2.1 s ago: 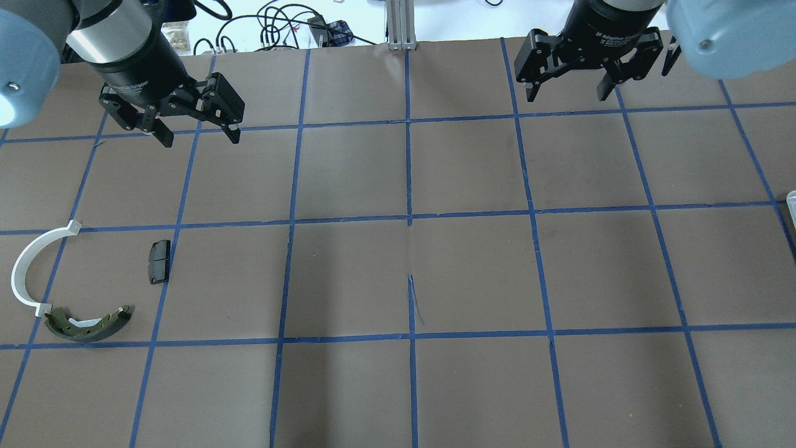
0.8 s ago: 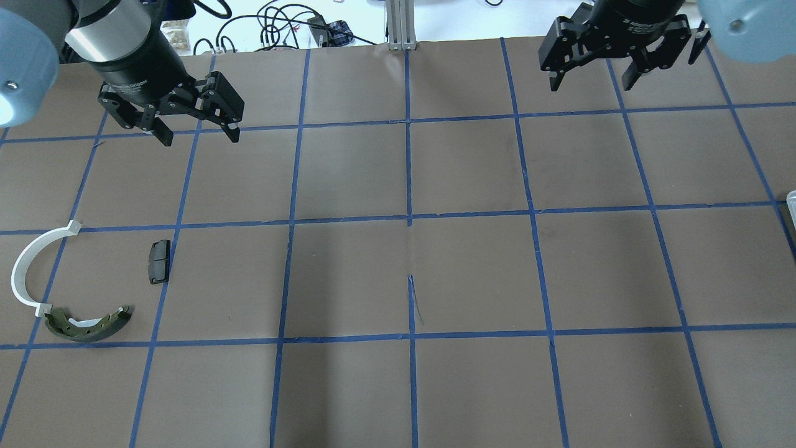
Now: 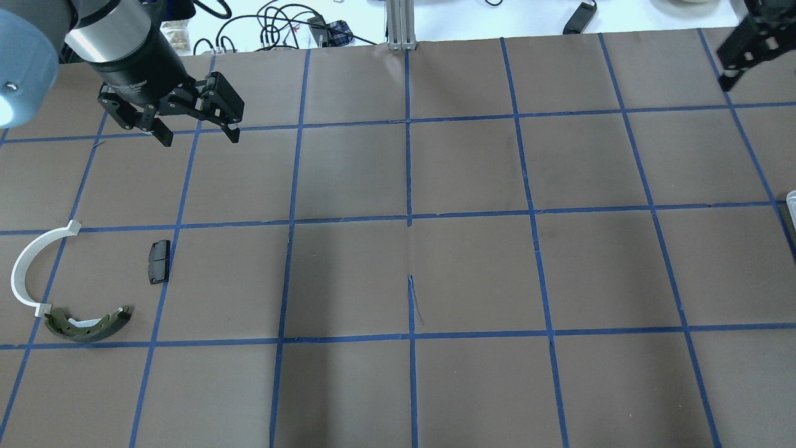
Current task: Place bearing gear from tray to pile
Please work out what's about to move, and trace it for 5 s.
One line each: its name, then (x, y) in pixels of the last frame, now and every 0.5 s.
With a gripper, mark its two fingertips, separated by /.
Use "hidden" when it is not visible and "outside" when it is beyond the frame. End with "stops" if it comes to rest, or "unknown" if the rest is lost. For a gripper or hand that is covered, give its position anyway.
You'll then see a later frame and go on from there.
robot's right gripper: (734, 86)/outside outside outside outside outside outside outside outside outside (616, 179)/(632, 180) (463, 188)/(476, 191)

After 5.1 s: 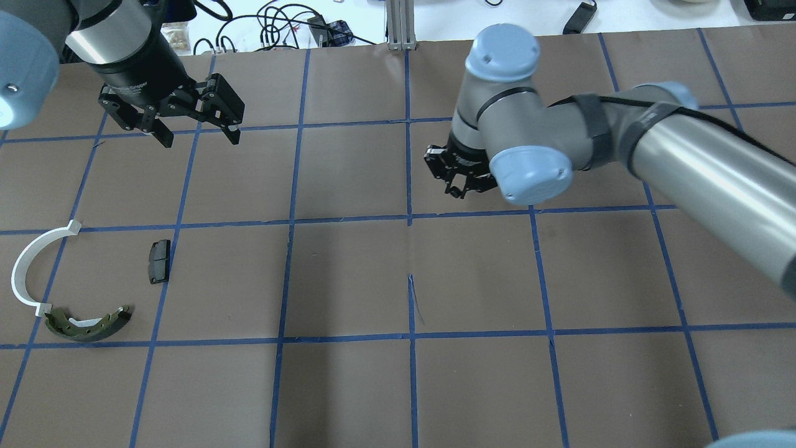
small black bearing gear: (455, 192) (411, 221) (414, 248) (414, 248) (414, 248) (414, 248) (414, 248) (414, 248) (371, 242) (297, 231) (223, 220)
robot's left gripper: (174, 144)/(235, 141) (175, 144)/(235, 141) (175, 145)/(236, 141) (218, 136)/(275, 129) (332, 162)/(383, 156) (377, 206)/(424, 203) (392, 240)/(435, 233) (395, 251)/(432, 245) (409, 247)/(420, 246) (374, 226)/(385, 225) (248, 205)/(260, 206)
robot's right gripper: (444, 192)/(456, 197) (407, 211)/(421, 216) (428, 175)/(470, 187) (589, 151)/(641, 154) (768, 181)/outside outside outside outside outside outside (754, 205)/(768, 204)

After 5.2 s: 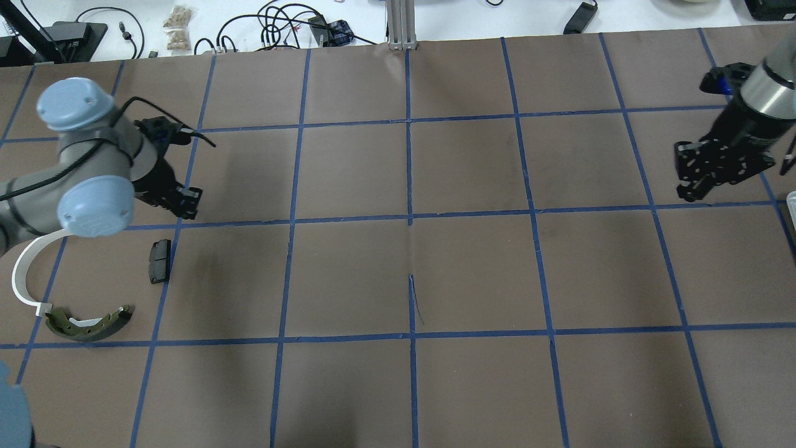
small black bearing gear: (189, 215) (124, 242) (133, 256) (133, 256) (133, 256) hidden hidden hidden hidden hidden hidden
small black bearing gear: (687, 194) (535, 194) (456, 204) (436, 209) (415, 213) (407, 215) (407, 215) (407, 215) (406, 213) (406, 210) (406, 206)
robot's left gripper: (187, 214)/(197, 216) (112, 244)/(122, 245) (100, 242)/(130, 245) (137, 212)/(178, 215) (213, 212)/(257, 212) (316, 197)/(360, 194) (373, 193)/(417, 192) (387, 212)/(428, 212) (394, 218)/(421, 218) (401, 212)/(416, 212) (389, 200)/(400, 200)
robot's right gripper: (688, 195)/(703, 196) (521, 190)/(533, 196) (427, 208)/(437, 214) (407, 194)/(425, 205) (455, 120)/(502, 136) (562, 91)/(626, 100) (580, 115)/(647, 119) (575, 112)/(641, 113) (556, 110)/(620, 110) stops

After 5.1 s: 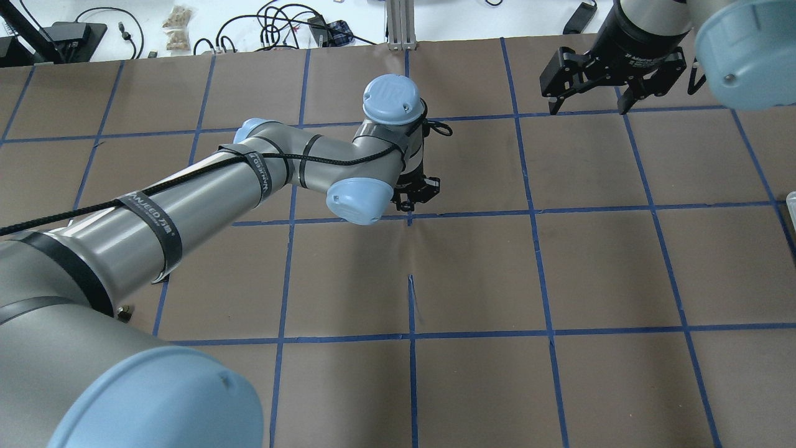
small black bearing gear: (405, 205) (279, 189) (166, 212) (150, 220) (135, 229) (121, 236) stops
robot's left gripper: (378, 195)/(389, 196) (272, 186)/(282, 188) (154, 216)/(163, 218) (117, 233)/(127, 235) (109, 233)/(126, 238) (120, 182)/(151, 192) (195, 152)/(235, 157) (193, 142)/(250, 147) (180, 149)/(240, 152) (181, 153)/(241, 155) (190, 151)/(249, 152)

